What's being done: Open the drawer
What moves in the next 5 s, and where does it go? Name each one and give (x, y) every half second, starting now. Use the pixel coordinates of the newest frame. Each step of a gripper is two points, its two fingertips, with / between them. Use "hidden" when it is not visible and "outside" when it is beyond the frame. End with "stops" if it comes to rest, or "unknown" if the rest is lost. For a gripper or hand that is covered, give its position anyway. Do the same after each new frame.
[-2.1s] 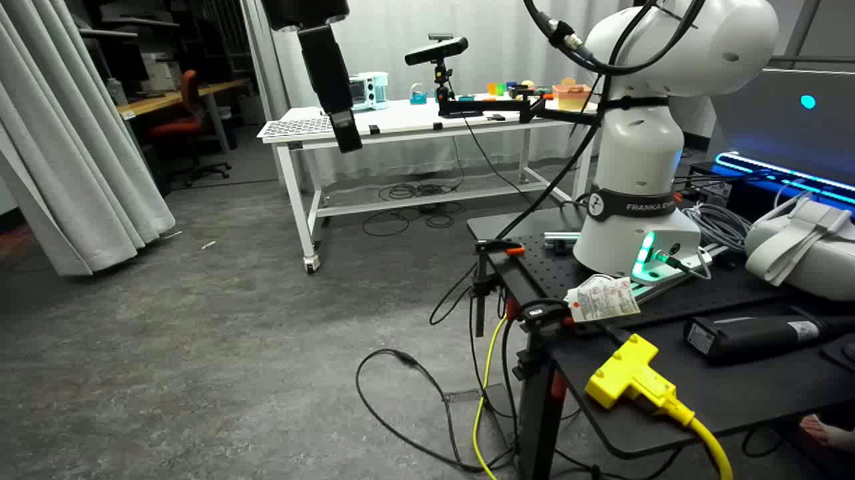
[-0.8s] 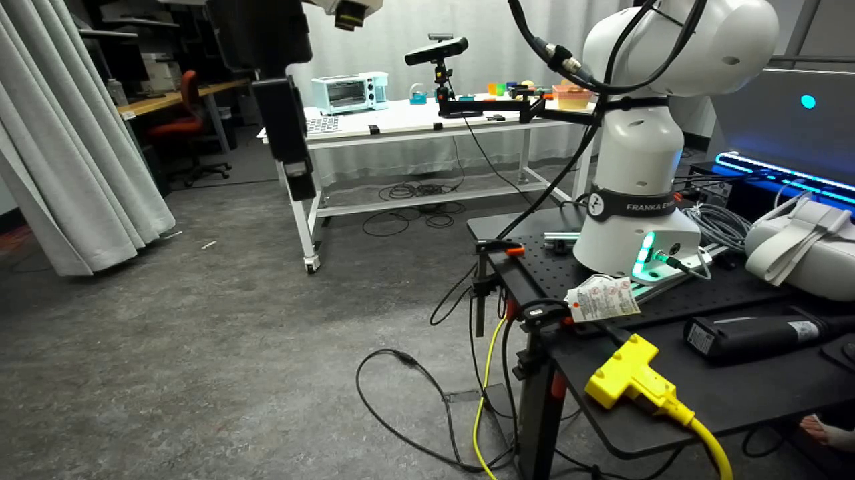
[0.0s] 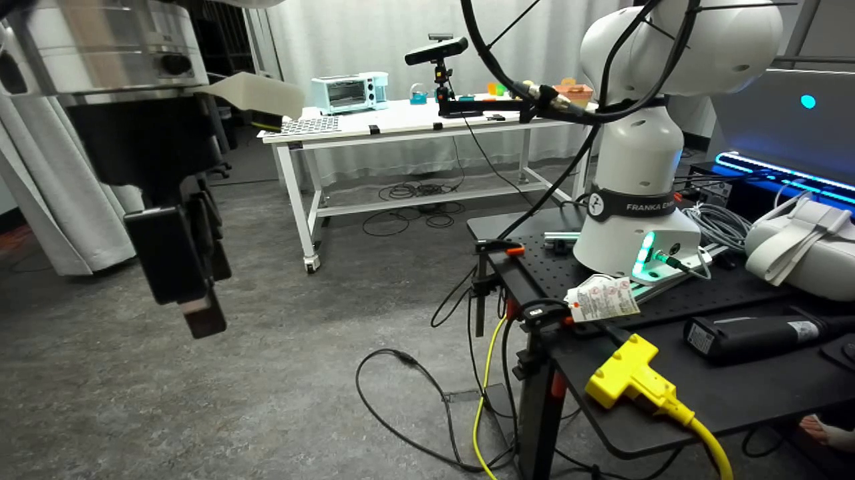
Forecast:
gripper: (218, 279)/(211, 329) (218, 283)/(210, 333) (210, 355)/(202, 421) (213, 455)/outside outside outside outside outside outside outside outside

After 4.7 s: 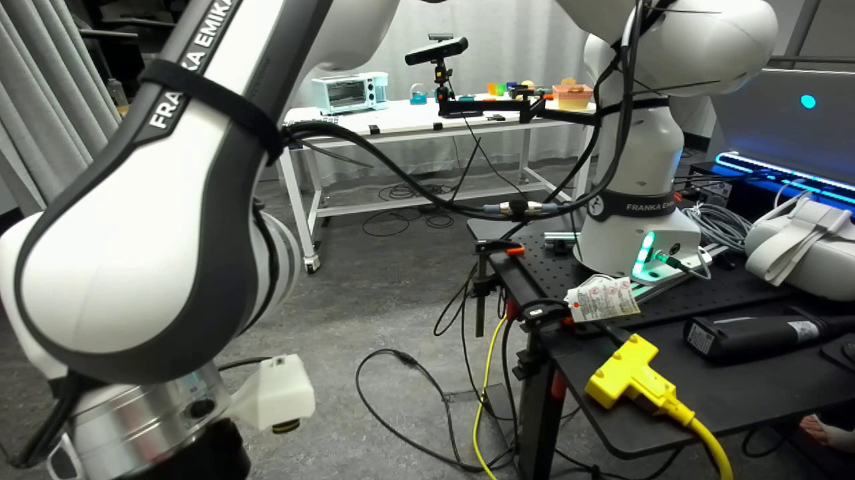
gripper: outside outside outside outside (279, 430)/(271, 474) (260, 392)/(258, 427) (229, 451)/(231, 467) outside outside outside outside

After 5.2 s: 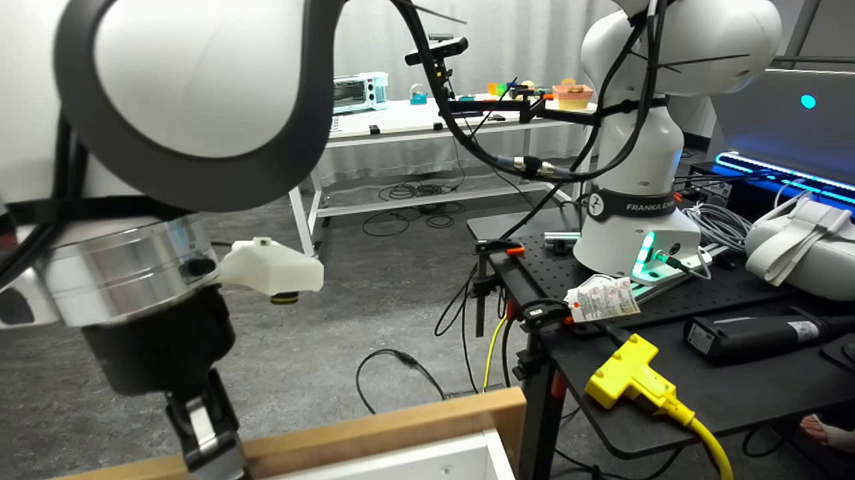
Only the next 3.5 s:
white drawer with wooden front: (354, 452) (301, 408) (299, 394) stops
gripper: outside (299, 353)/(299, 353) (335, 313)/(335, 314) (315, 301)/(315, 301) (254, 305)/(254, 305) (206, 303)/(217, 326) (183, 283)/(203, 340) (186, 284)/(204, 342)

